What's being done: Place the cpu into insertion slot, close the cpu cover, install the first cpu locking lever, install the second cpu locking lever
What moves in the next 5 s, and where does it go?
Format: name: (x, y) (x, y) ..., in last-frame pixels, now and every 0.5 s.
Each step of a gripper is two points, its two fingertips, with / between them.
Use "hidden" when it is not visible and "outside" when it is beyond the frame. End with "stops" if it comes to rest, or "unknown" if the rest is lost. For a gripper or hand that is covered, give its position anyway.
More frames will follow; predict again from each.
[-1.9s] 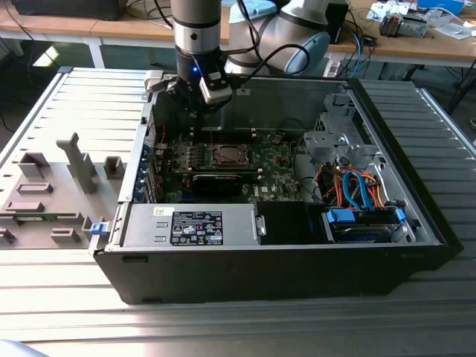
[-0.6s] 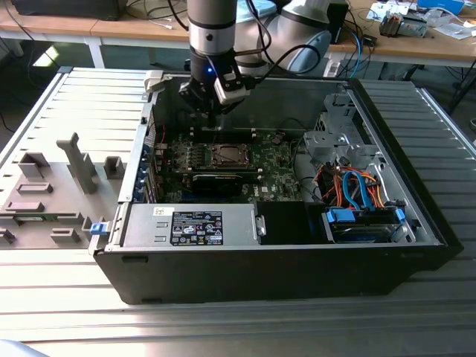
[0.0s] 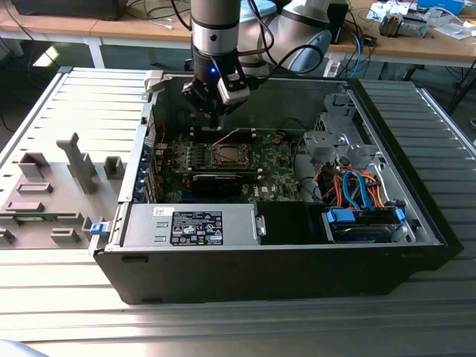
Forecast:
gripper: (216, 127)/(216, 127) (218, 127)/(218, 127) (219, 127)/(219, 127) (220, 127)/(220, 127) (221, 127)/(221, 127) (222, 128)/(222, 128) (223, 128)/(222, 128) stops

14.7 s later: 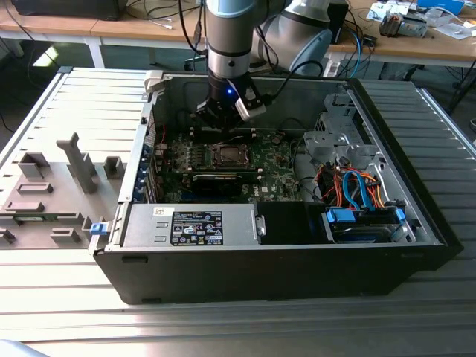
gripper: (226, 139)/(225, 139) (227, 140)/(226, 140) (228, 141)/(228, 141) (230, 143)/(230, 143) (232, 144)/(231, 144) (232, 141)/(232, 141) (232, 138)/(232, 138) (233, 140)/(232, 140) (233, 144)/(233, 144) (233, 148)/(233, 148) (233, 151)/(233, 151)

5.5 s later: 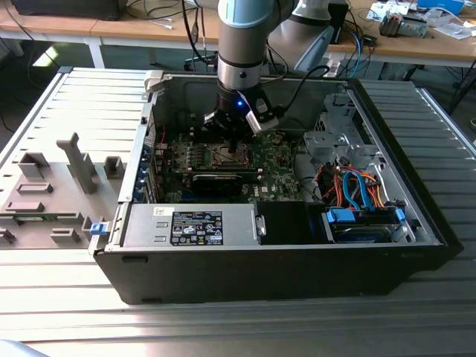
gripper: (233, 150)/(233, 150) (233, 149)/(233, 149) (234, 145)/(233, 145) (234, 142)/(234, 142) (234, 138)/(234, 138) (234, 136)/(234, 136) (234, 136)/(234, 136) (234, 135)/(234, 135) (235, 136)/(234, 136) (235, 139)/(234, 139) (235, 141)/(235, 141)

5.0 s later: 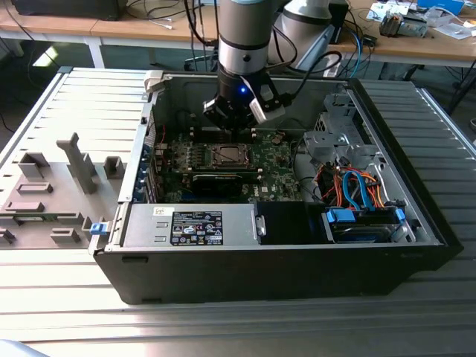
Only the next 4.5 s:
gripper: (235, 141)/(235, 141) (235, 137)/(235, 137) (235, 135)/(235, 135) (235, 133)/(235, 133) (235, 133)/(235, 133) (235, 135)/(235, 135) (235, 143)/(235, 143) (235, 147)/(235, 147) (236, 152)/(235, 152) (236, 157)/(236, 157)

